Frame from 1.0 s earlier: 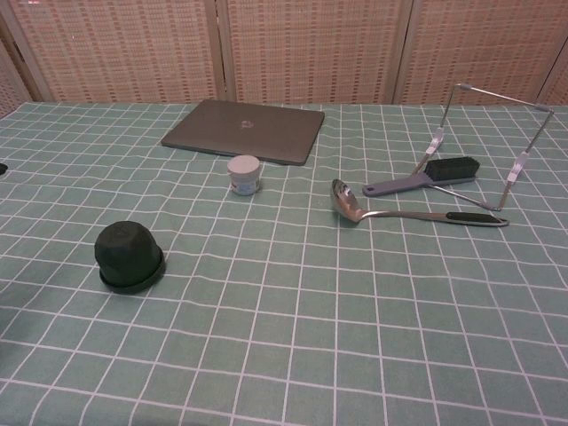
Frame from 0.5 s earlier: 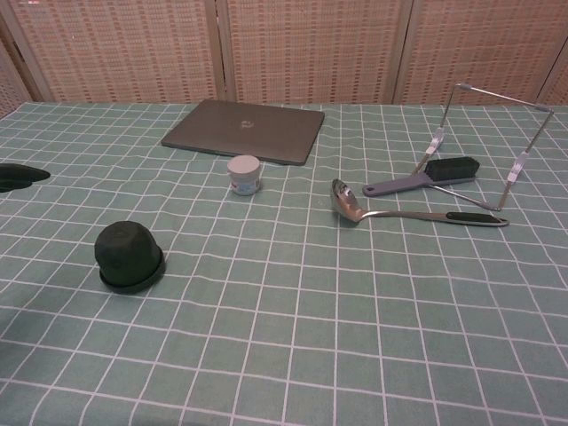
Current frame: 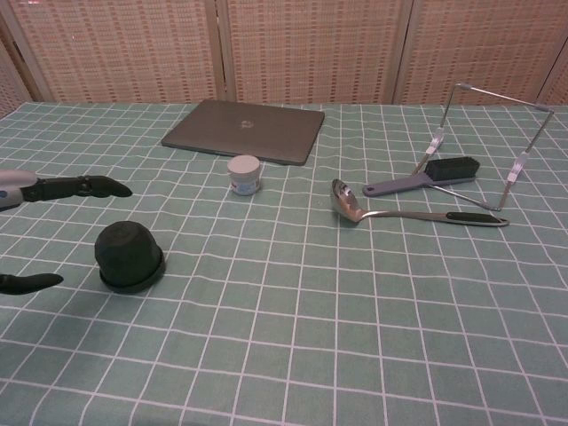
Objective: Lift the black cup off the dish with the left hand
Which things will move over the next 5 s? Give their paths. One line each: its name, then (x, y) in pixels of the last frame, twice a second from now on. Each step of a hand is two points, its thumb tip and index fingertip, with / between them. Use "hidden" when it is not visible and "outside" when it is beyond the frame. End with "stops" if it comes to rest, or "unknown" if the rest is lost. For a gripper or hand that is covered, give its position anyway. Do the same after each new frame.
black cup: (128, 254) (128, 254) (128, 254) (128, 254) (127, 254) (116, 255) (115, 236) (131, 193) (128, 122) (115, 194) (62, 207)
black round dish: (132, 268) (132, 268) (132, 268) (132, 268) (131, 269) (122, 269) (124, 250) (145, 206) (158, 126) (131, 206) (72, 219)
five-fingered robot hand: (63, 279)/(132, 193) (105, 265)/(165, 204) (119, 277)/(177, 226) (124, 283)/(181, 236) (123, 287)/(176, 246) (114, 289)/(156, 254) (116, 269)/(154, 232) (136, 222)/(169, 181) (140, 121)/(162, 93) (117, 214)/(155, 182) (62, 235)/(106, 204)

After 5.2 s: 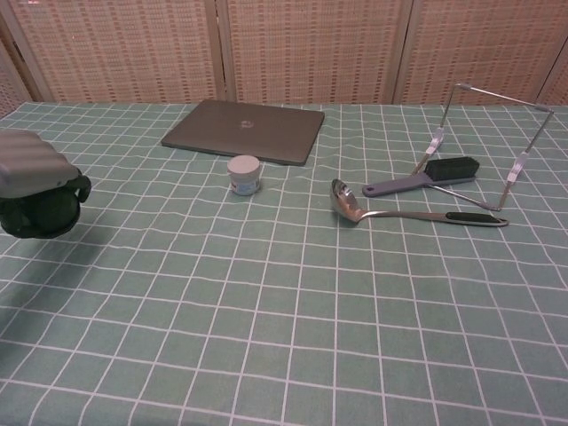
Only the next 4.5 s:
black cup: (37, 202) (100, 214) (105, 237) (109, 237) (108, 239) (109, 238) (109, 230) (94, 217) (65, 212) (60, 216)
black round dish: (46, 213) (108, 228) (113, 252) (118, 251) stops
five-fingered robot hand: (37, 232)/(83, 201) (98, 245)/(140, 210) (102, 266)/(148, 230) (104, 262)/(161, 212) (105, 267)/(162, 218) (104, 262)/(157, 216) (96, 247)/(143, 212) (79, 230)/(120, 201) (55, 226)/(96, 186) (21, 207)/(56, 140)

